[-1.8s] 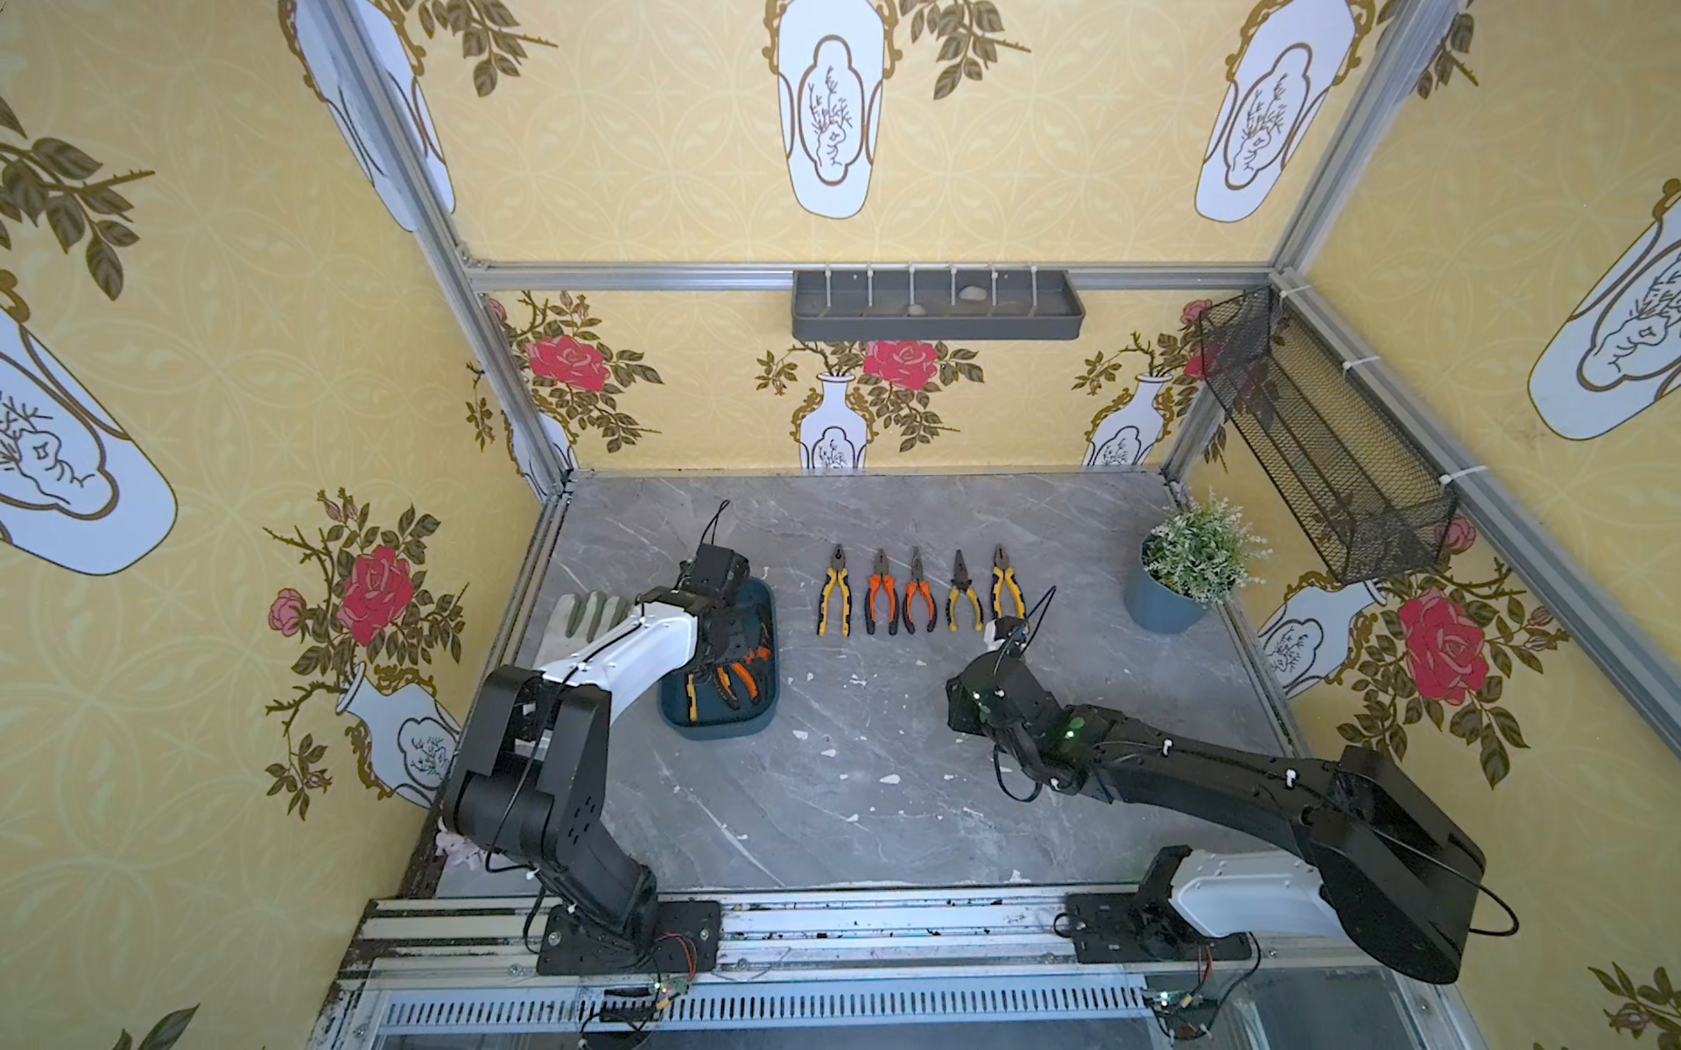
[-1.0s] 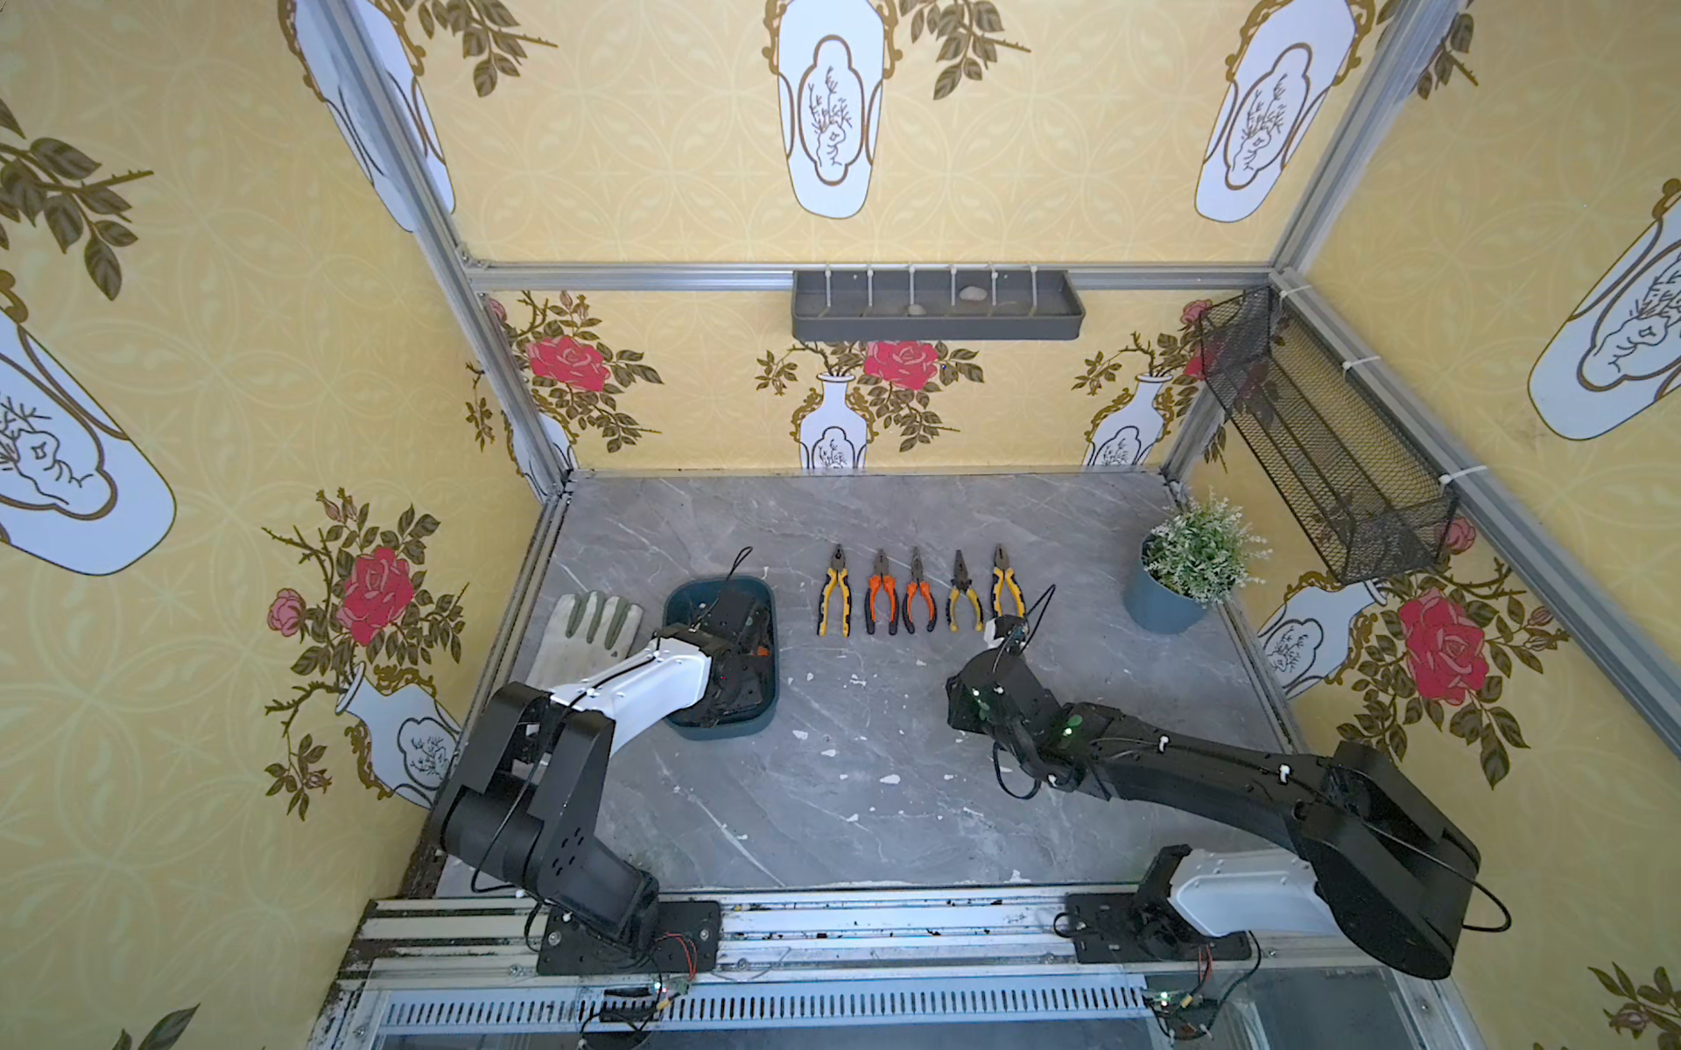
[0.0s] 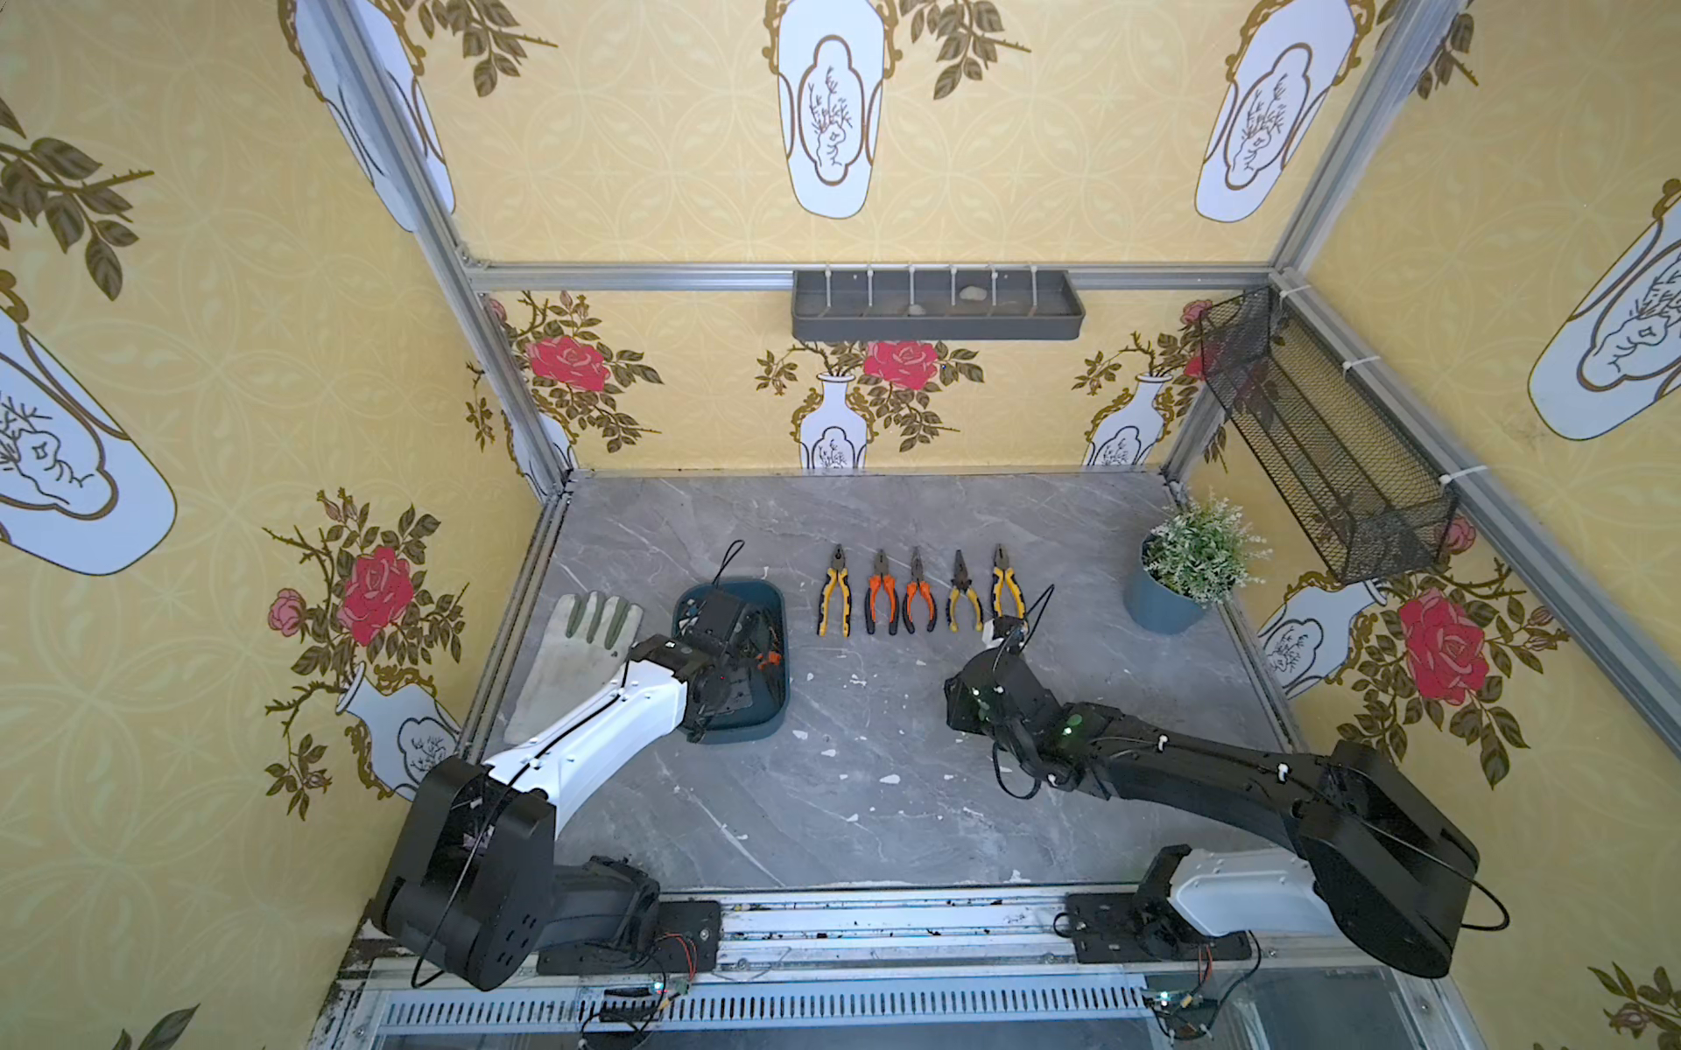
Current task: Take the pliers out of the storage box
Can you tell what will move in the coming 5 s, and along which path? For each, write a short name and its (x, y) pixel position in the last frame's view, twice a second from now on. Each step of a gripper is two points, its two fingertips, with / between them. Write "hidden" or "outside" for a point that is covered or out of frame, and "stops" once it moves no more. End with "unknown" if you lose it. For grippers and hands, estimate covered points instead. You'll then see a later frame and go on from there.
orange-handled pliers: hidden hidden hidden hidden hidden (743, 659) (741, 653) (751, 638) (783, 643) (859, 672) (866, 670)
robot's left gripper: (712, 695)/(719, 693) (715, 708)/(721, 707) (718, 704)/(726, 703) (720, 692)/(731, 690) (716, 699)/(736, 696) (722, 705)/(724, 705) (717, 686)/(722, 685) (723, 685)/(729, 685) (754, 677)/(760, 677) (810, 685)/(816, 687) (816, 680)/(821, 682)
robot's right gripper: (945, 683)/(966, 687) (943, 681)/(963, 685) (943, 681)/(964, 685) (943, 681)/(964, 685) (943, 681)/(964, 685) (943, 681)/(964, 685) (943, 682)/(964, 685) (939, 681)/(961, 686) (938, 653)/(996, 665) (877, 612)/(937, 626) (883, 620)/(913, 634)

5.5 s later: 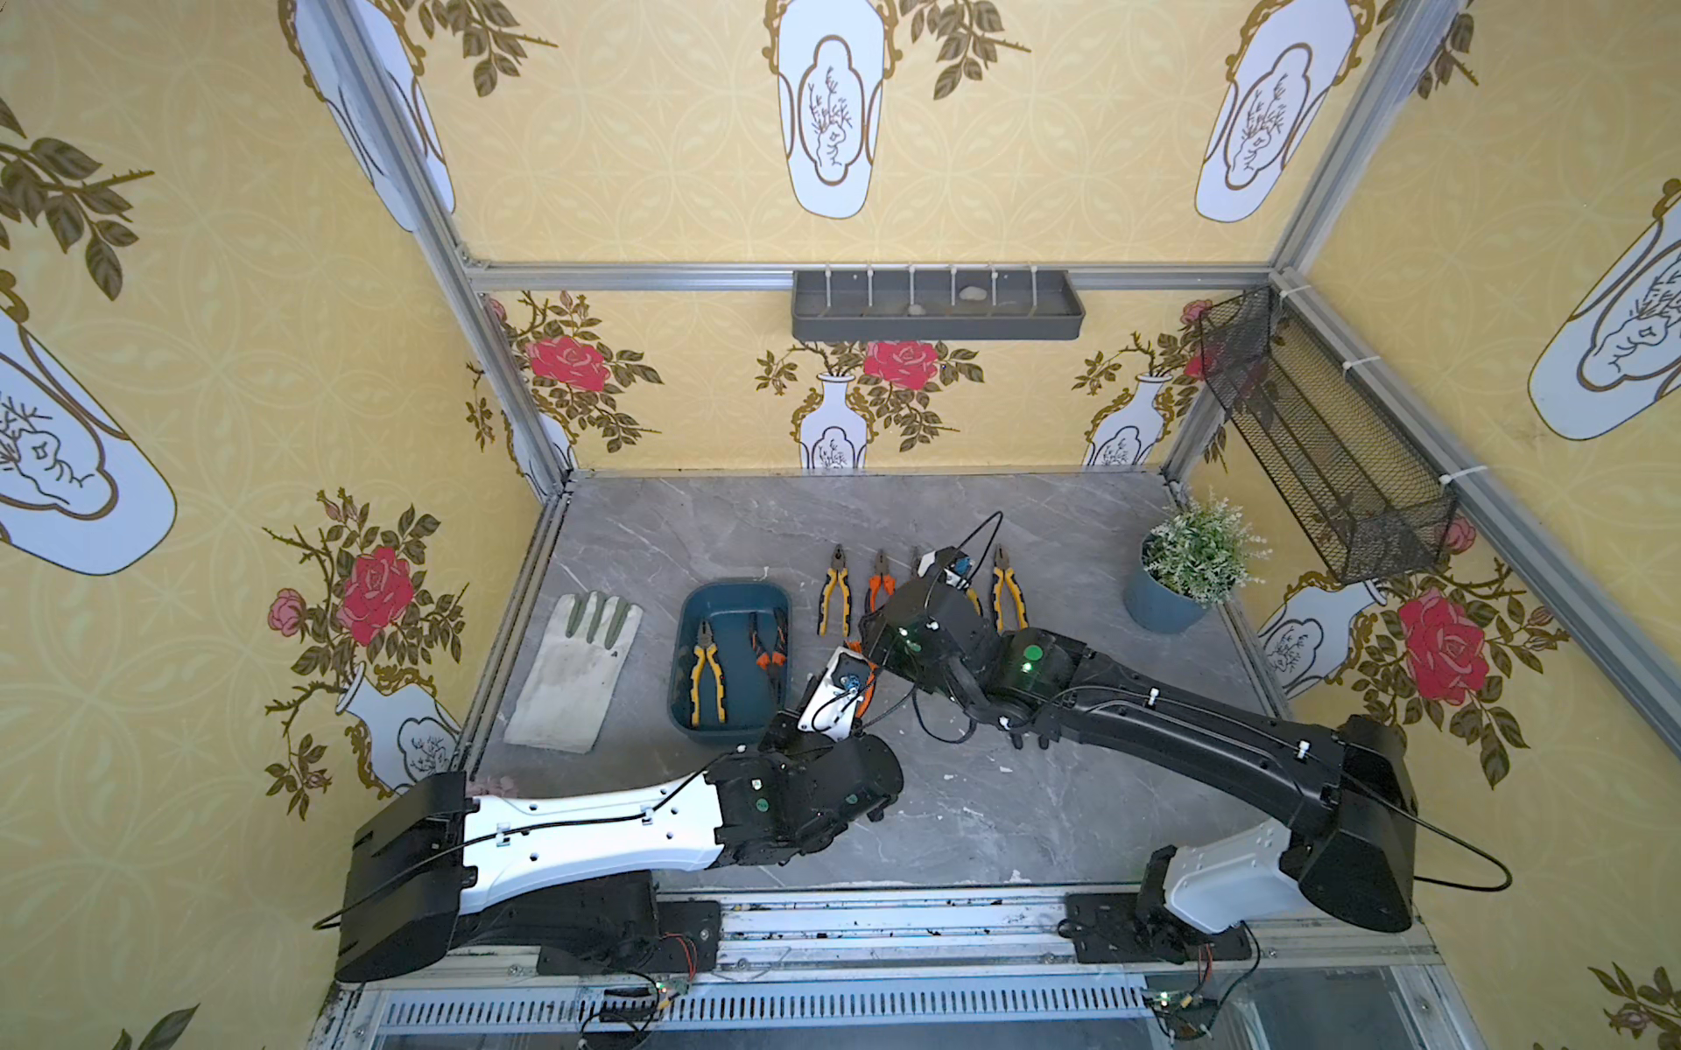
orange-handled pliers: (864, 672) (859, 672) (872, 669) (913, 692) (955, 714) (981, 726) (984, 725) (981, 716) stops
robot's left gripper: (818, 682)/(823, 684) (815, 682)/(820, 685) (802, 680)/(837, 693) (750, 669)/(751, 669) (740, 692)/(741, 692) (721, 700)/(758, 689) (716, 701)/(754, 690) stops
robot's right gripper: (874, 621)/(892, 631) (875, 625)/(880, 629) (897, 622)/(902, 626) (1009, 650)/(1017, 652) (987, 689)/(994, 689) (966, 682)/(973, 682) (964, 690)/(971, 690) (962, 676)/(968, 676) stops

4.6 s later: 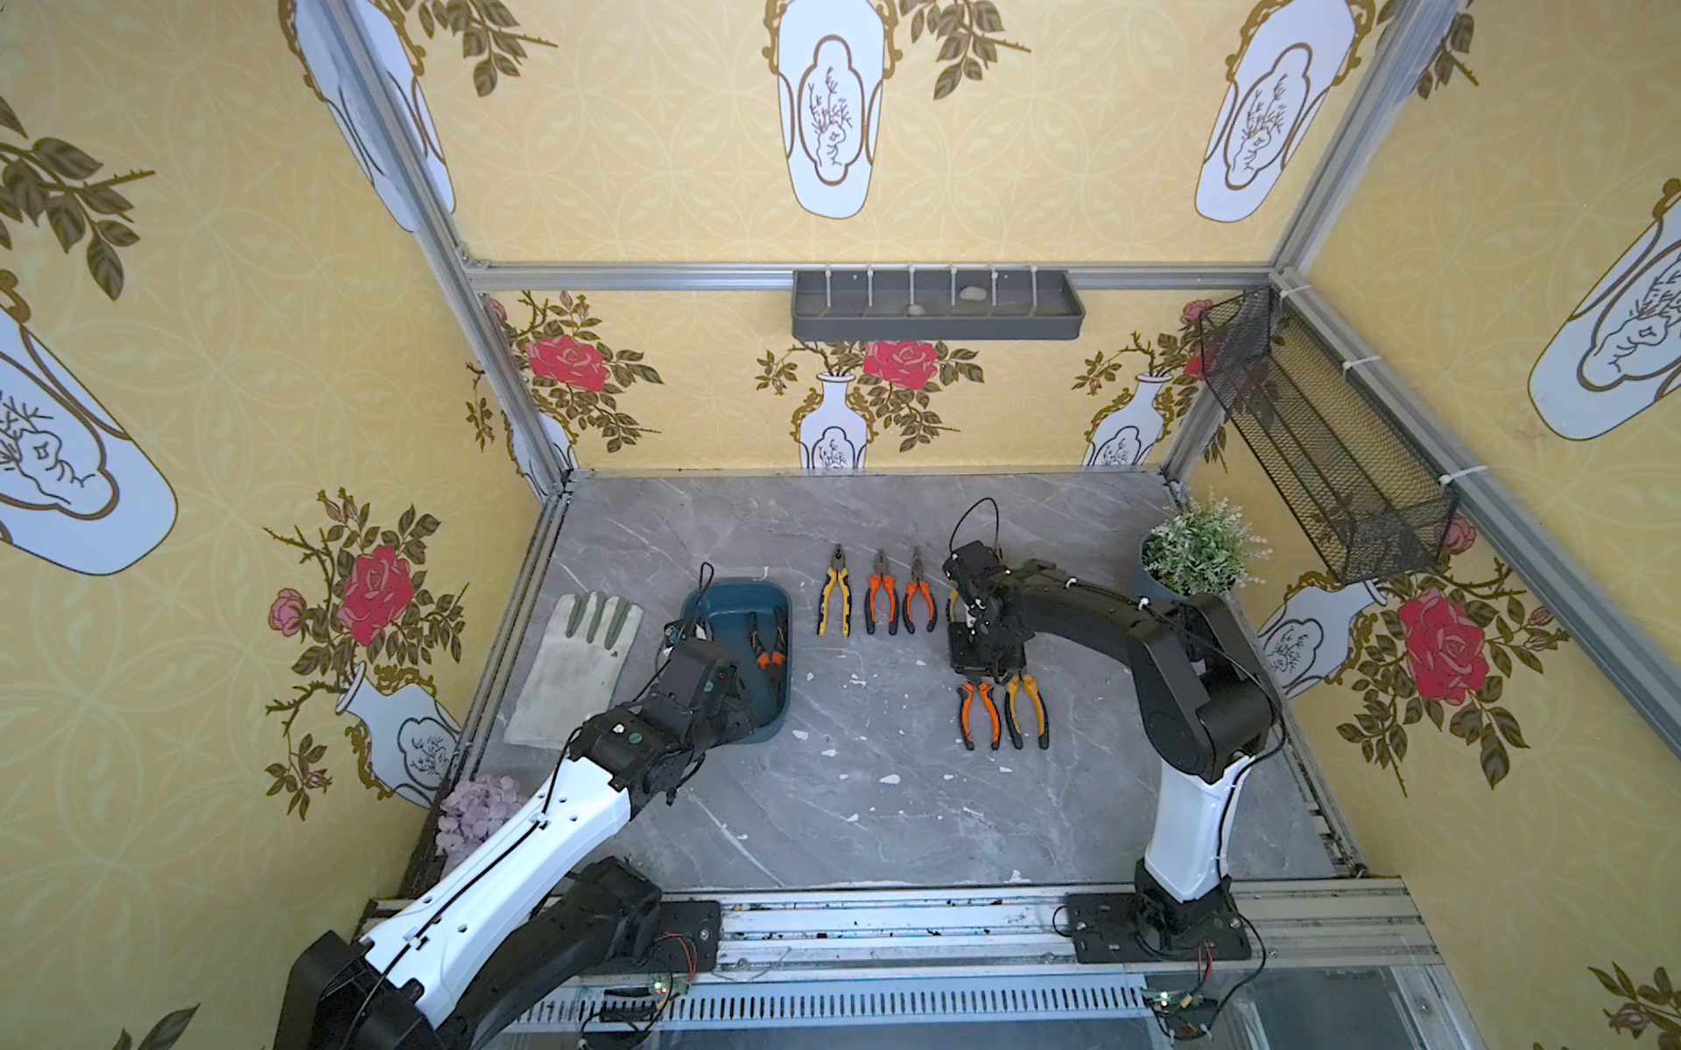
robot's left gripper: (710, 708)/(748, 696) (710, 710)/(748, 698) (710, 710)/(748, 698) (706, 704)/(745, 692) (713, 689)/(742, 679) (728, 689)/(734, 687) (731, 665)/(738, 663) (754, 661)/(761, 659) (759, 666)/(772, 662) (728, 675)/(753, 669) (721, 711)/(747, 703)
robot's right gripper: (962, 666)/(968, 666) (959, 666)/(971, 666) (956, 659)/(974, 659) (945, 655)/(966, 651) (945, 697)/(964, 694) stops

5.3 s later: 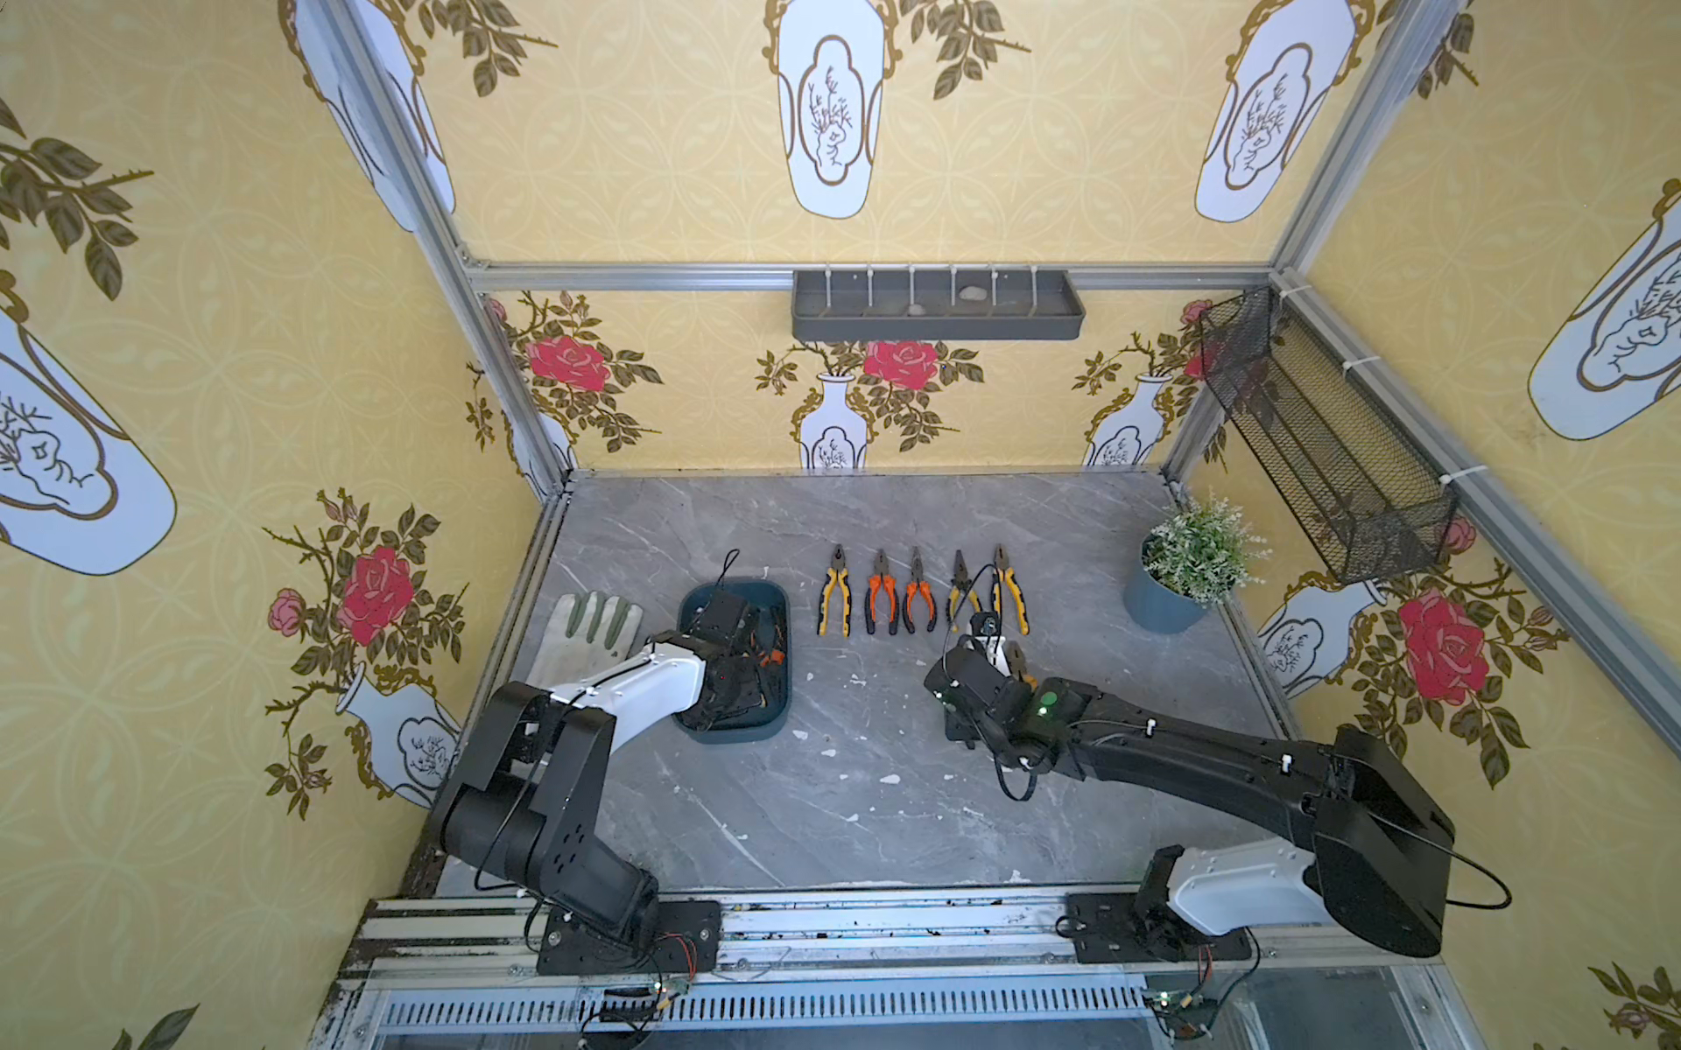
yellow long-nose pliers: hidden hidden hidden (764, 631) (774, 633) (783, 637) (788, 639) (789, 643) (790, 648) (833, 663) (908, 706)
robot's left gripper: (728, 704)/(736, 702) (717, 679)/(722, 678) (732, 680)/(737, 680) (739, 677)/(745, 677) (752, 681)/(758, 681) (758, 677)/(764, 678) (761, 679)/(766, 680) (760, 680)/(766, 681) (759, 683)/(765, 684) (723, 670)/(775, 679) (711, 685)/(767, 690)
robot's right gripper: (958, 694)/(978, 694) (956, 694)/(976, 693) (933, 663)/(959, 663) (815, 587)/(845, 590) (752, 588)/(784, 590) (767, 586)/(801, 587) (786, 575)/(820, 577) (788, 587)/(811, 588) (796, 592)/(802, 593) (845, 592)/(857, 593) (893, 660)/(905, 659)

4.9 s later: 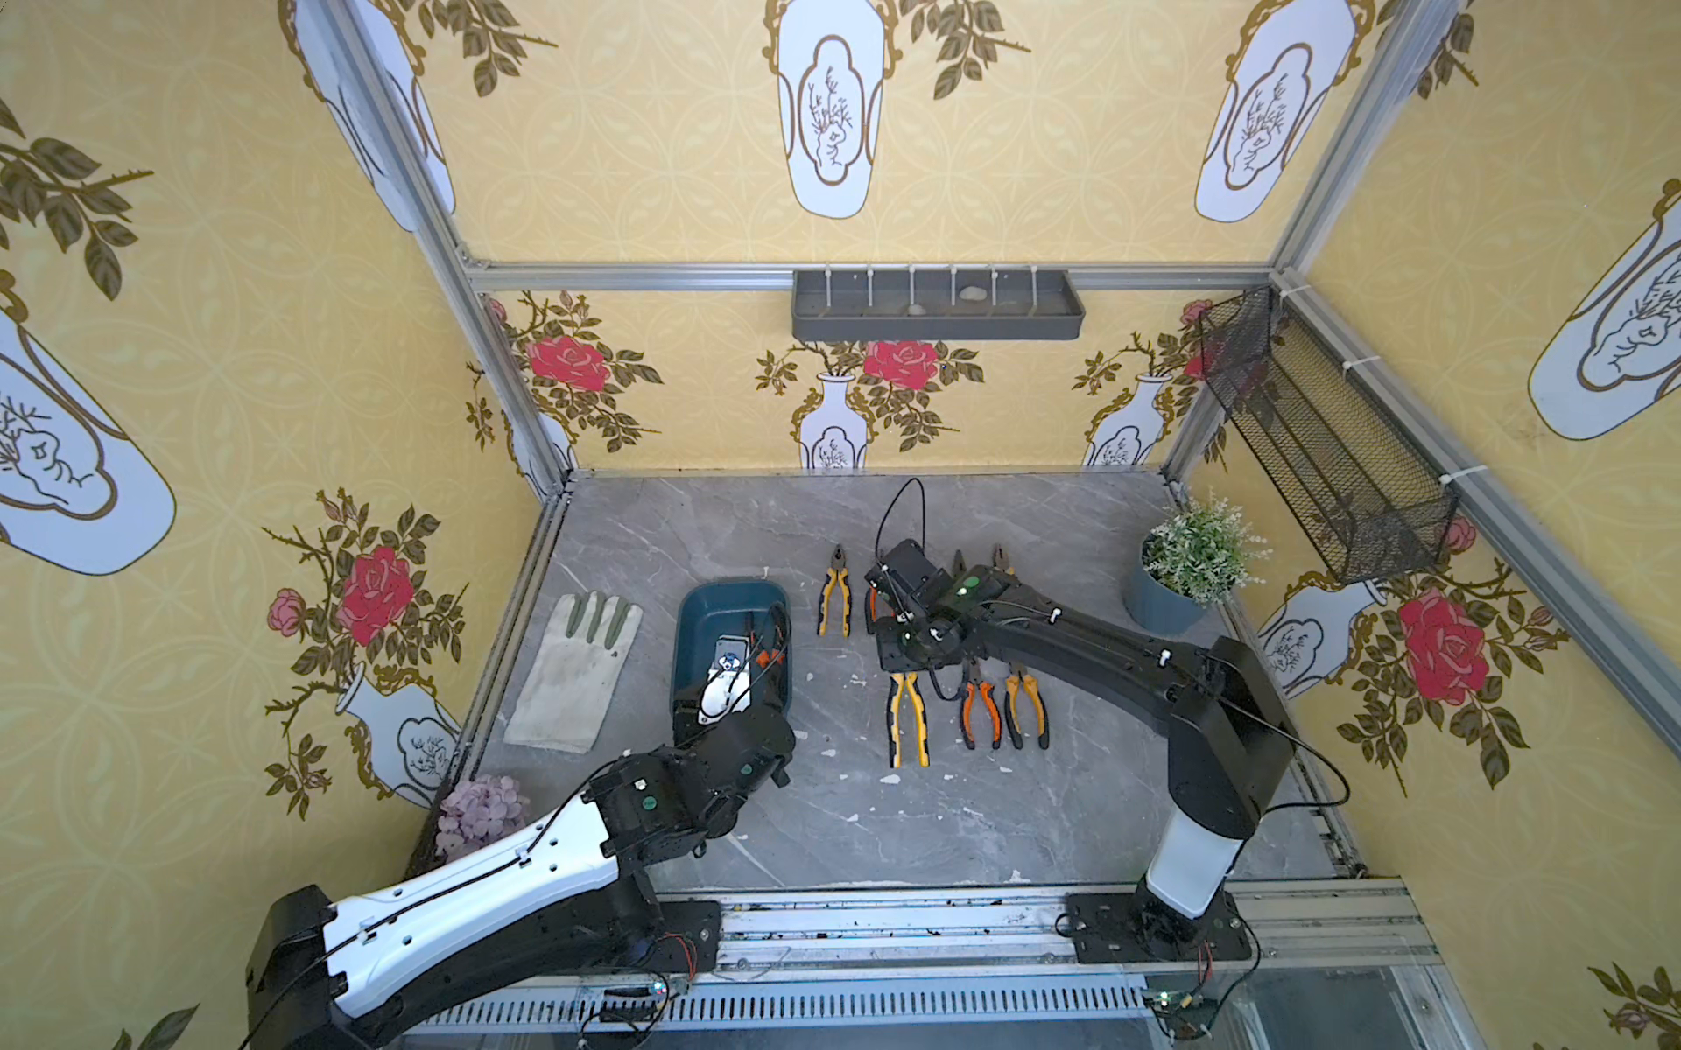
robot's right gripper: (891, 652)/(903, 650) (904, 676)/(915, 676) (912, 672)/(924, 672) (907, 662)/(918, 662) (905, 654)/(917, 654) (905, 655)/(919, 654) (903, 654)/(920, 654) (906, 653)/(918, 652) (905, 652)/(919, 652) (910, 653)/(930, 653) (936, 619)/(959, 619)

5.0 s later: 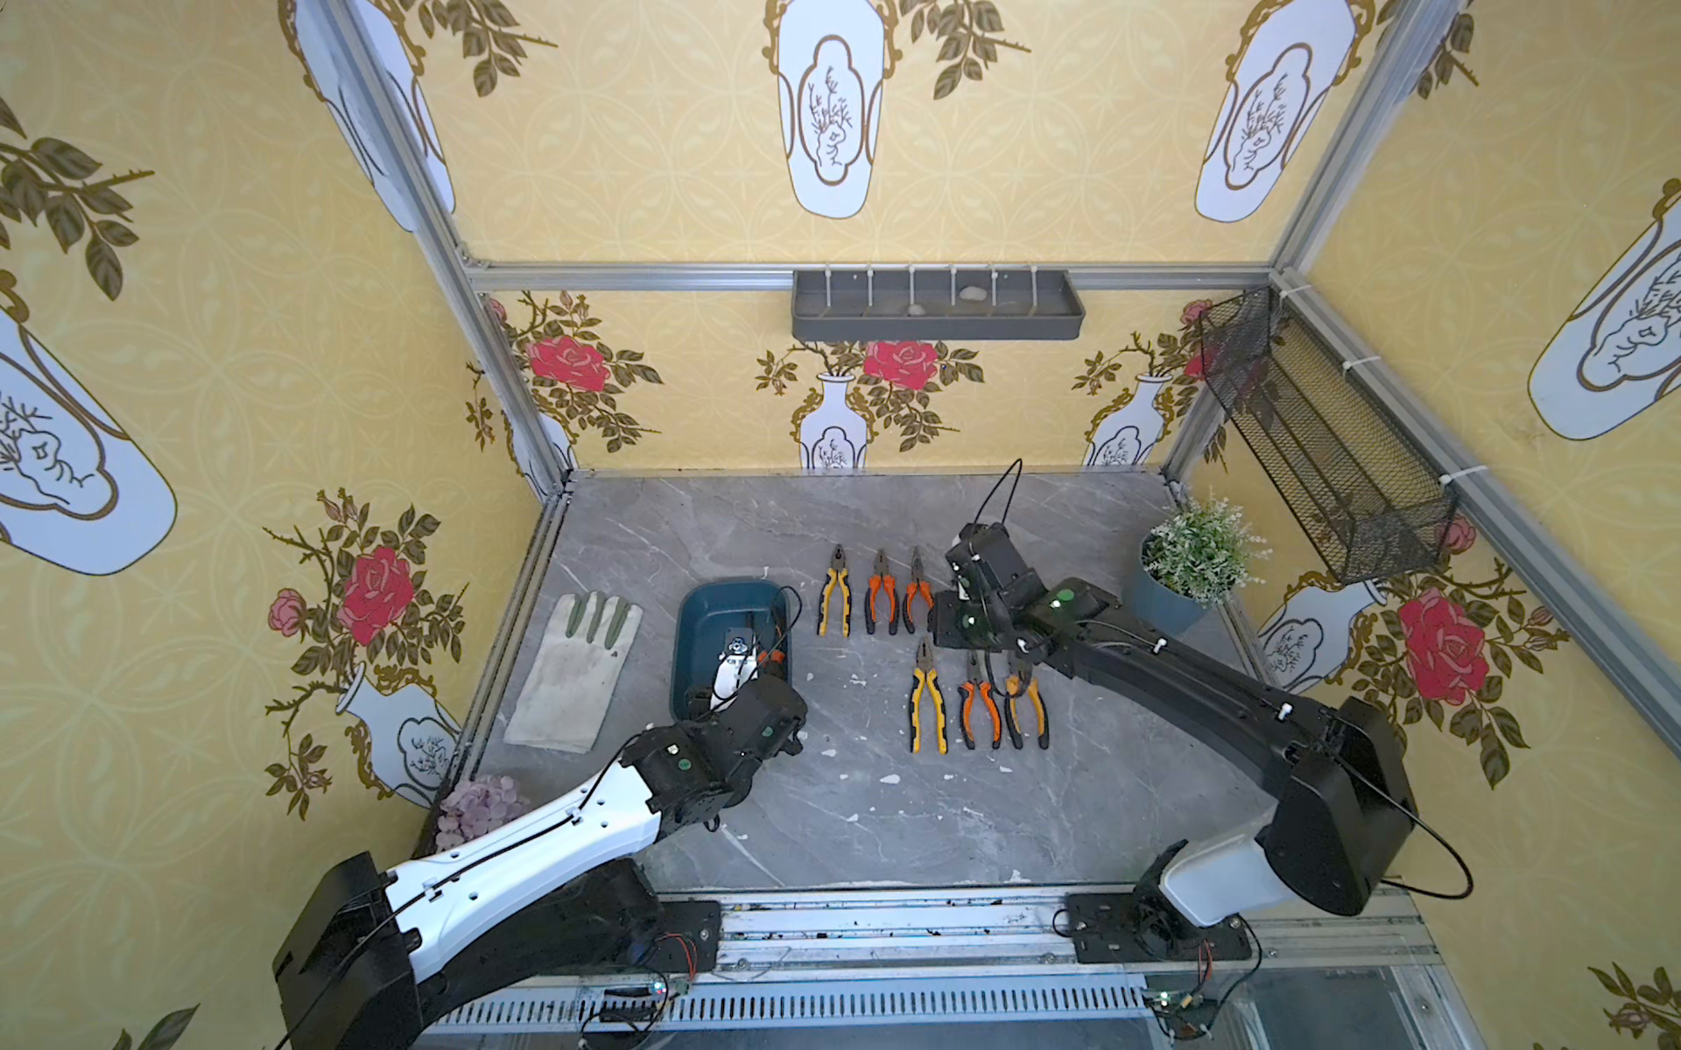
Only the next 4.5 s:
robot's left gripper: (716, 690)/(771, 693) (708, 678)/(749, 671) (732, 640)/(768, 634) (732, 647)/(740, 646) (727, 630)/(758, 627) (724, 641)/(752, 641) (715, 655)/(740, 653) (725, 682)/(754, 681) (722, 624)/(757, 631) (767, 645)/(776, 668)
robot's right gripper: (934, 617)/(958, 617) (962, 674)/(983, 672) (973, 691)/(993, 690) stops

